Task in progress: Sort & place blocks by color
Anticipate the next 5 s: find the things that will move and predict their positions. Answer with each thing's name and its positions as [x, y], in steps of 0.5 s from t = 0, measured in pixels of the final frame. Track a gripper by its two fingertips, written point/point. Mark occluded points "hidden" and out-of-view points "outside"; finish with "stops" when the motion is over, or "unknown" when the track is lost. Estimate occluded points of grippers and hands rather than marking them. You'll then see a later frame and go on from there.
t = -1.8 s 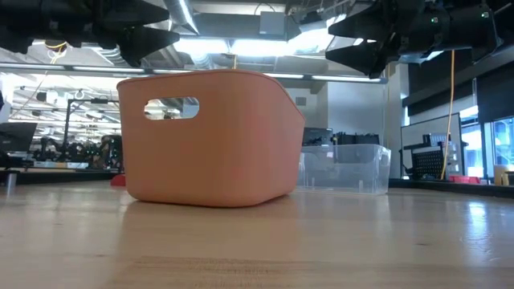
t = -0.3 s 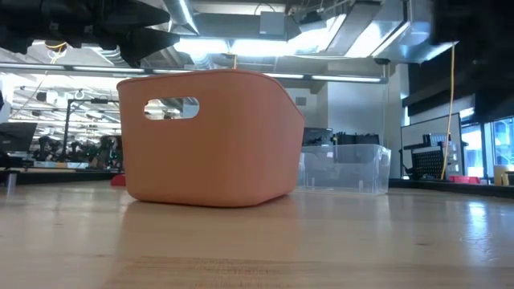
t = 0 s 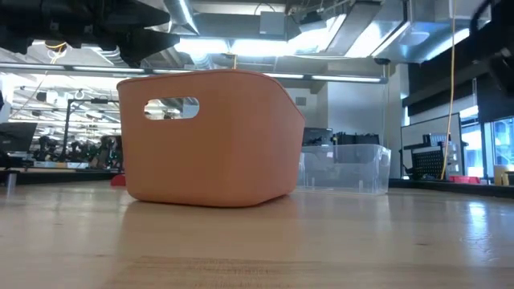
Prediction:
red triangular block: hidden hidden hidden hidden hidden [347, 123] [340, 91] [334, 62] [338, 85] [336, 146] [332, 161]
robot's right gripper: outside outside outside outside outside [338, 116]/[331, 117] [341, 62]/[337, 68] [329, 48]/[329, 54] [332, 74]/[338, 76] [328, 132]/[335, 134] [327, 146]/[334, 148]

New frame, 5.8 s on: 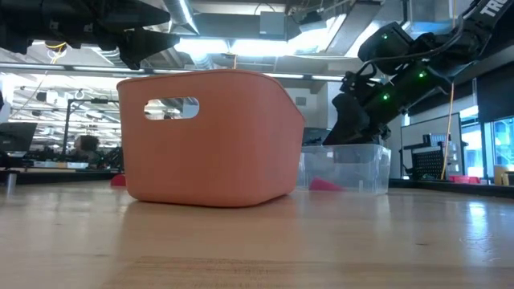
robot's left gripper: [178, 37]/[170, 17] [178, 37]/[170, 17] [179, 37]/[172, 19] [179, 38]/[172, 20] [179, 39]/[171, 20] [179, 39]/[171, 20] [182, 38]/[178, 13] [159, 38]/[162, 8] outside outside outside
robot's right gripper: [323, 144]/[335, 147] [319, 69]/[325, 81] [327, 19]/[321, 40] [327, 21]/[321, 42] [327, 22]/[321, 43] [328, 24]/[321, 45] [327, 24]/[321, 46] [328, 30]/[322, 53] [328, 38]/[323, 60] stops

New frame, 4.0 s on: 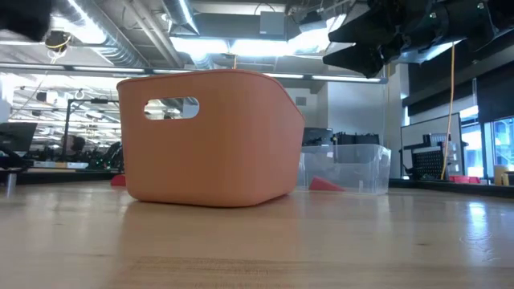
red rectangular block: hidden hidden hidden hidden [155, 37] [170, 38] [195, 40] [219, 42] [247, 43] [275, 44] [275, 49]
robot's left gripper: outside outside outside outside [86, 51]/[85, 40] [219, 38]/[218, 31] [223, 47]/[222, 39] [223, 46]/[222, 39] [238, 42]/[237, 34] [276, 49]/[277, 40] [276, 51]/[278, 43]
robot's right gripper: [328, 38]/[323, 60] [328, 38]/[323, 59] [328, 37]/[323, 58] [328, 37]/[323, 58] [328, 37]/[323, 58] [328, 36]/[323, 57] [327, 34]/[323, 55] [328, 37]/[323, 58] [303, 34]/[301, 55] [290, 23]/[287, 50] [272, 21]/[269, 51]

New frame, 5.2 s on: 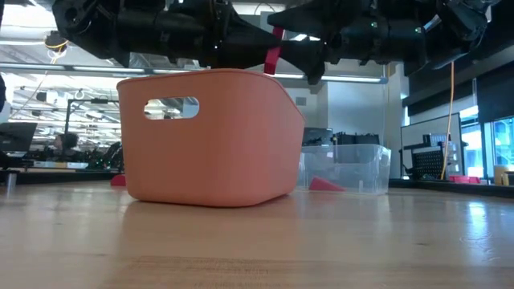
red rectangular block: [275, 48] [274, 50] [307, 61] [336, 76] [349, 105] [352, 143] [354, 181] stops
robot's left gripper: [276, 51]/[278, 43] [275, 56]/[278, 44] [228, 51]/[229, 30] [194, 45]/[189, 22] [194, 45]/[190, 23] [194, 46]/[190, 24] [194, 46]/[190, 24] [194, 47]/[190, 25] [194, 47]/[190, 25] [193, 55]/[194, 35] [149, 131]/[163, 131]
robot's right gripper: [269, 21]/[266, 45] [268, 28]/[267, 39] [302, 43]/[303, 48] [319, 56]/[322, 60] [343, 105]/[348, 107] [334, 136]/[338, 138] [331, 134]/[339, 137] [327, 78]/[330, 86] [329, 58]/[330, 68] [329, 59]/[330, 69] [330, 64]/[331, 74]

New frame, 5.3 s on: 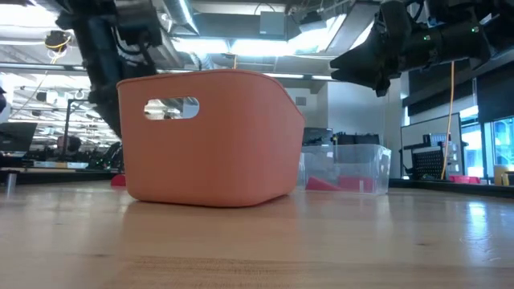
small red block: [121, 181] [121, 181] [121, 181] [121, 181] [122, 181] [131, 165] [172, 83] [192, 44] [193, 39] [216, 50] [254, 68]
robot's left gripper: [128, 135]/[135, 136] [119, 161]/[112, 166] [134, 164]/[120, 171] [130, 177]/[115, 182] [127, 180]/[116, 185] [125, 174]/[120, 176] [173, 89]/[173, 88] [197, 55]/[197, 47] [198, 49]/[198, 40] [198, 49]/[198, 41] [230, 82]/[233, 75]

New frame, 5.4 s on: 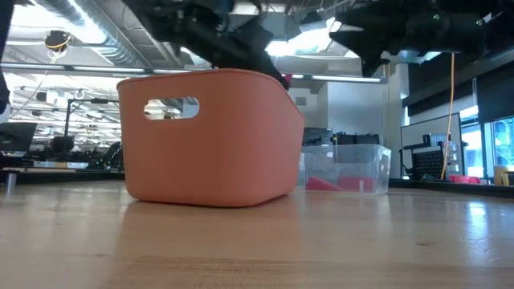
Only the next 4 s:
robot's left gripper: [279, 88]/[284, 84] [297, 120]/[303, 118] [307, 117]/[314, 115] [282, 86]/[291, 80] [225, 44]/[224, 30] [190, 24]/[185, 6] [190, 26]/[185, 8] [186, 16]/[185, 13] [163, 33]/[163, 33]
robot's right gripper: [334, 20]/[329, 36] [337, 5]/[331, 21] stops

